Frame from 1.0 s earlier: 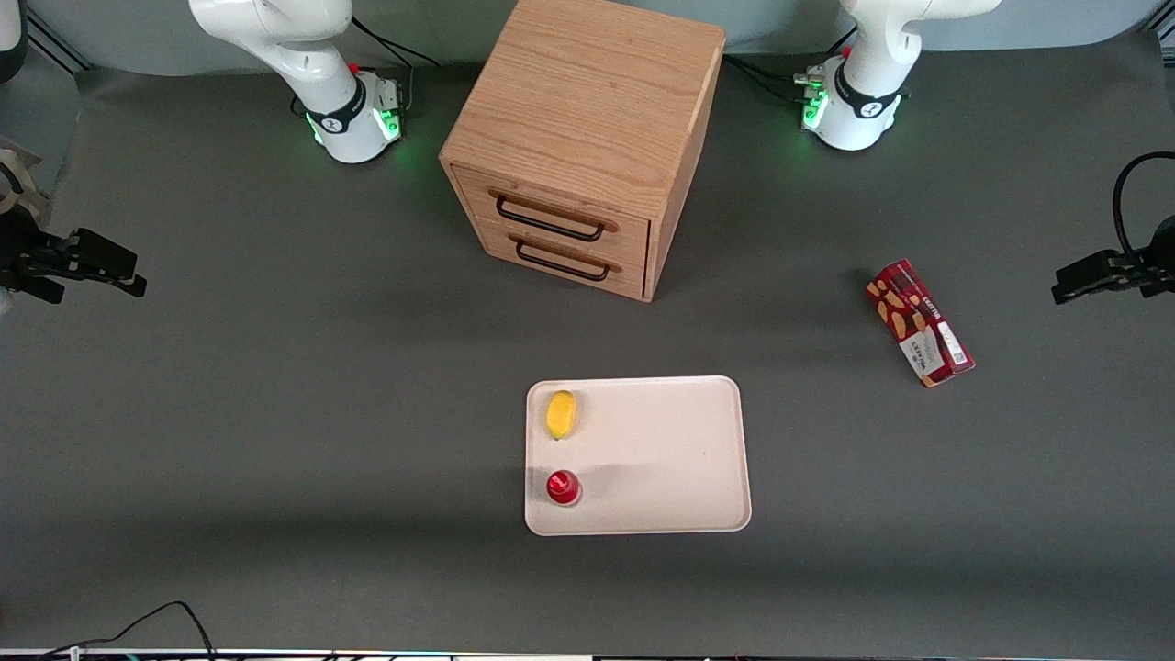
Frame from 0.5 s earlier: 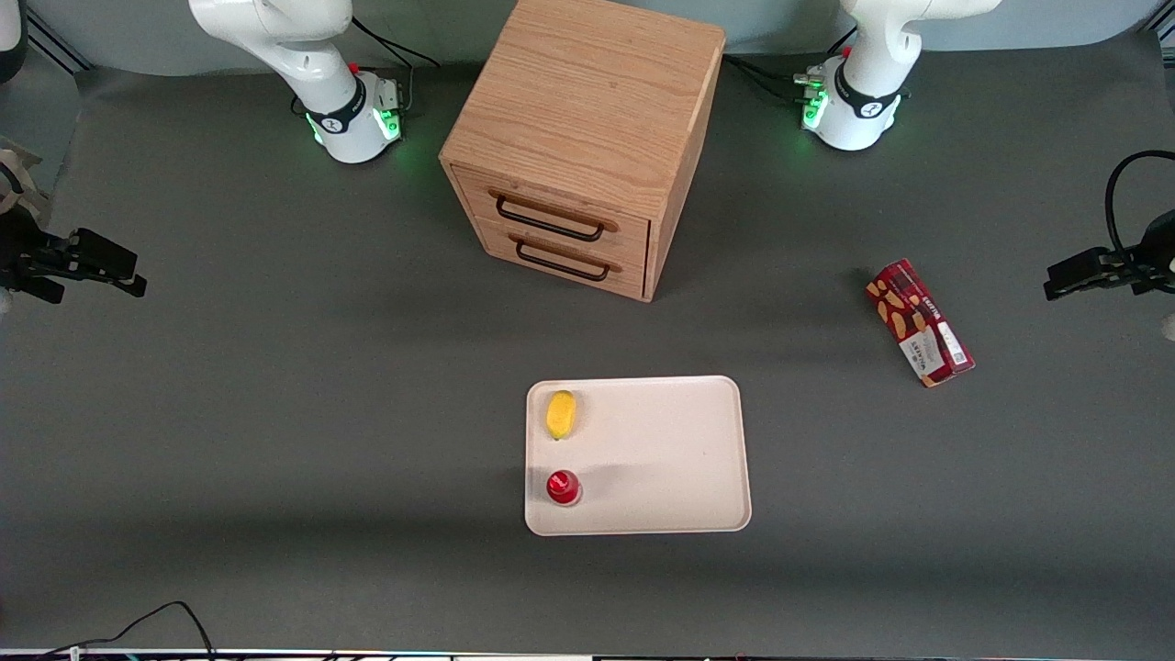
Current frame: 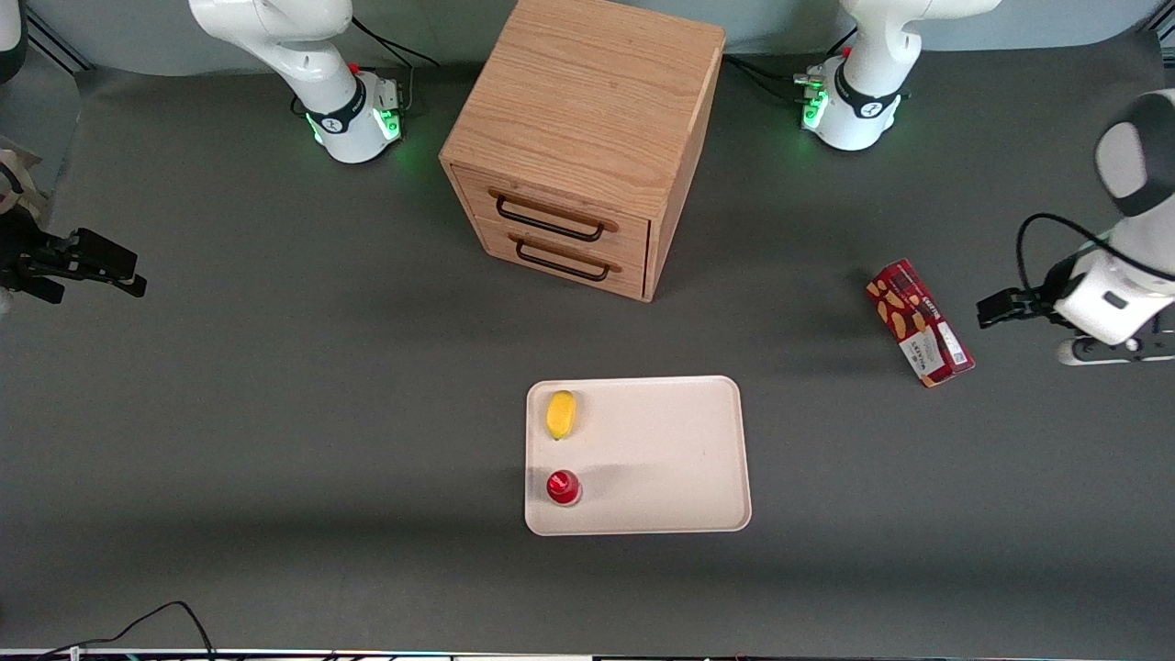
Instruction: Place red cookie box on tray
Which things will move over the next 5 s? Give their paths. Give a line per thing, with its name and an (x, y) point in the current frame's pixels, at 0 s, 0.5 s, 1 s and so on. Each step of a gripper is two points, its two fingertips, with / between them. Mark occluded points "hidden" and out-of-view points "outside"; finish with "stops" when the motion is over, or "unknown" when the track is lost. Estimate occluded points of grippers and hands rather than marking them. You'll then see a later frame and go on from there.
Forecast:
red cookie box: (920, 323) (920, 323) (920, 323) (933, 318) (1001, 262) (1006, 245) (791, 324) (715, 386) (691, 425) stops
gripper: (981, 322)/(1045, 317) (928, 326)/(981, 319) (912, 335)/(946, 330) (930, 333)/(937, 332) (1003, 279)/(1012, 278) (1009, 266)/(1019, 265) (784, 344)/(792, 342) (704, 412)/(710, 410) (695, 442)/(701, 440) (693, 449)/(713, 442) (694, 447)/(745, 428)

